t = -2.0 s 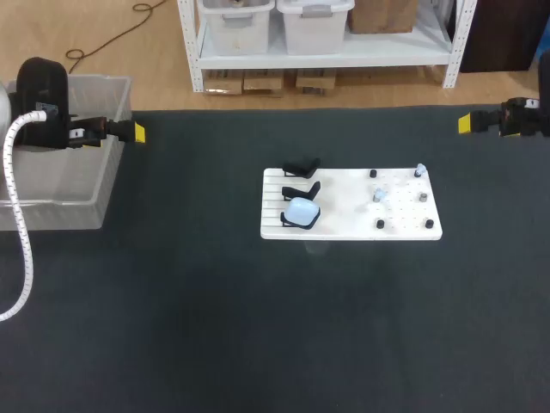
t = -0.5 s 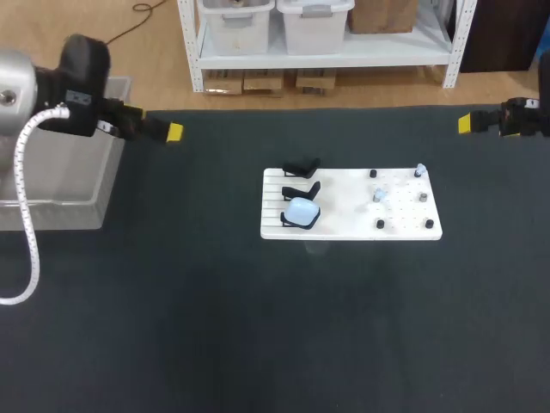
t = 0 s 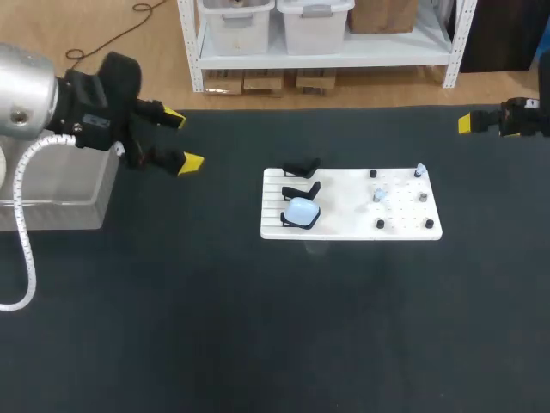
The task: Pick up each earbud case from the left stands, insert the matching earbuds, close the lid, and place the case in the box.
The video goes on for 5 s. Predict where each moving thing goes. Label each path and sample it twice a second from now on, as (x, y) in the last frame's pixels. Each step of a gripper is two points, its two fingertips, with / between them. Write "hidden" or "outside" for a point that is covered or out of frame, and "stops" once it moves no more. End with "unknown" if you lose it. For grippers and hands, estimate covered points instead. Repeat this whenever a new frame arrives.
light blue earbud case: (302, 212) (302, 212) (302, 212) (302, 212) (302, 212) (302, 212) (302, 212) (302, 212) (302, 212) (302, 209) (300, 198)
robot's left gripper: (180, 123)/(197, 160) (214, 142)/(214, 184) (246, 170)/(241, 210) (270, 185)/(264, 222) (277, 190)/(275, 219) (282, 196)/(281, 226) (292, 198)/(291, 226) (297, 201)/(297, 224) (298, 206)/(298, 223) (300, 206)/(299, 223) (301, 205)/(300, 217)

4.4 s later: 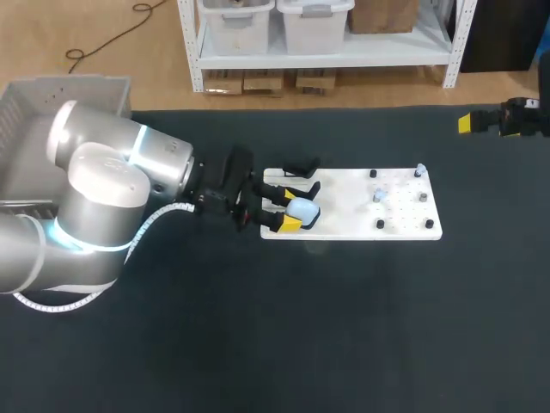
light blue earbud case: (302, 212) (300, 200) (298, 189) (297, 178) (297, 169) (297, 170) (301, 178) (306, 184) (308, 183) (310, 182) (312, 182)
robot's left gripper: (300, 207)/(299, 223) (301, 204)/(300, 219) (296, 194)/(295, 203) (299, 180)/(297, 190) (298, 171)/(295, 181) (297, 172)/(295, 182) (300, 180)/(298, 190) (308, 186)/(308, 197) (308, 183)/(307, 193) (307, 181)/(306, 191) (314, 183)/(313, 193)
robot's right gripper: (462, 128)/(500, 131) (462, 128)/(500, 131) (462, 128)/(500, 131) (462, 128)/(500, 131) (462, 128)/(500, 131) (462, 128)/(500, 131) (462, 128)/(500, 131) (461, 129)/(500, 131) (438, 137)/(477, 132) (420, 156)/(458, 144) (401, 177)/(440, 163)

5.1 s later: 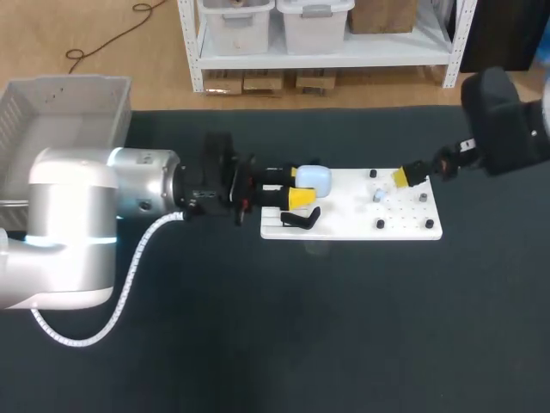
robot's left gripper: (315, 182)/(314, 193) (316, 180)/(315, 191) (314, 179)/(313, 190) (314, 179)/(313, 190) (314, 179)/(313, 190) (314, 179)/(313, 190) (314, 179)/(313, 190) (314, 179)/(313, 190) (313, 178)/(313, 189) (314, 179)/(313, 190) (300, 182)/(299, 194)
robot's right gripper: (398, 180)/(437, 166) (384, 193)/(424, 179) (383, 197)/(424, 184) (374, 207)/(415, 192) (334, 205)/(382, 195) (322, 202)/(373, 193) (321, 193)/(372, 185) (321, 187)/(372, 181) (319, 186)/(370, 180) (322, 171)/(374, 164) (363, 168)/(416, 156)

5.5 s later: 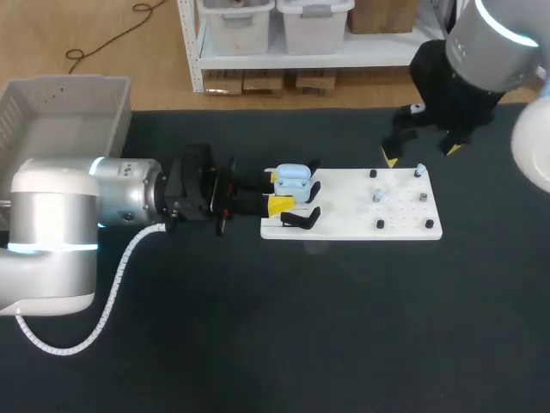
light blue earbud: (420, 169) (420, 169) (420, 169) (420, 169) (420, 169) (420, 169) (420, 169) (421, 168) (422, 167) (423, 166) (387, 183)
robot's right gripper: (392, 163)/(443, 152) (404, 172)/(450, 156) (413, 178)/(452, 155) (420, 170)/(438, 158) (417, 174)/(434, 161) (418, 176)/(433, 164) (418, 175)/(430, 165) (421, 174)/(428, 168) (423, 173)/(429, 167) (420, 172)/(428, 168) (385, 186)/(396, 184)

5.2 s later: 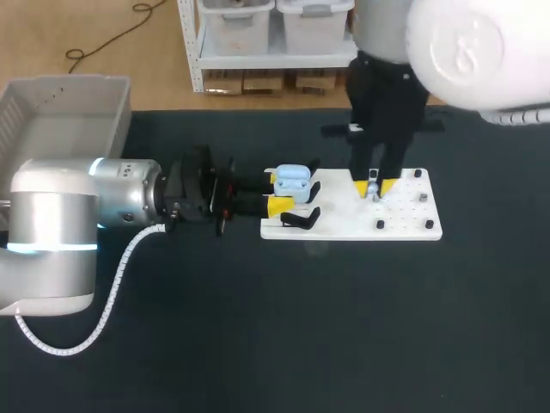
light blue earbud case: (292, 183) (292, 183) (292, 183) (292, 183) (302, 188) stops
light blue earbud: (373, 189) (336, 186) (329, 185) (310, 174) (307, 173) (309, 173) (310, 173) (317, 175) (325, 177) (325, 177) (315, 177)
robot's left gripper: (294, 188)/(293, 199) (294, 188)/(293, 199) (294, 188)/(293, 199) (294, 188)/(293, 199) (305, 195)/(304, 207) stops
robot's right gripper: (368, 195)/(380, 194) (332, 193)/(344, 192) (326, 191)/(339, 190) (309, 180)/(321, 178) (306, 178)/(318, 176) (310, 179)/(321, 178) (312, 178)/(323, 178) (318, 179)/(329, 181) (322, 182)/(333, 184) (323, 179)/(333, 182) (316, 180)/(326, 182)

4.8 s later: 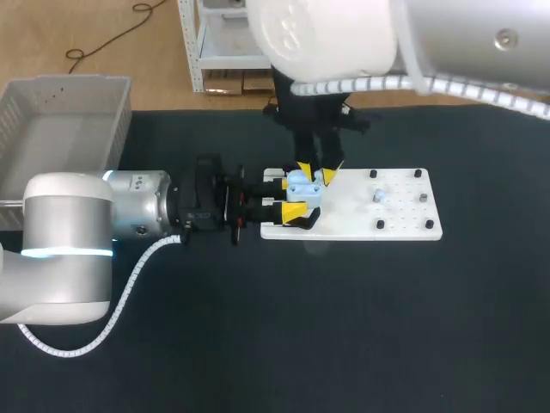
light blue earbud: (319, 177) (308, 177) (308, 179) (310, 181) (310, 182) (311, 183) stops
robot's right gripper: (319, 181)/(329, 183) (309, 181)/(319, 184) (308, 184)/(317, 186) (310, 185)/(319, 188) (311, 187)/(320, 189) (306, 185)/(322, 190) (302, 168)/(340, 178) (342, 176)/(390, 180) (383, 177)/(424, 179) (391, 175)/(433, 176) (389, 174)/(441, 177)

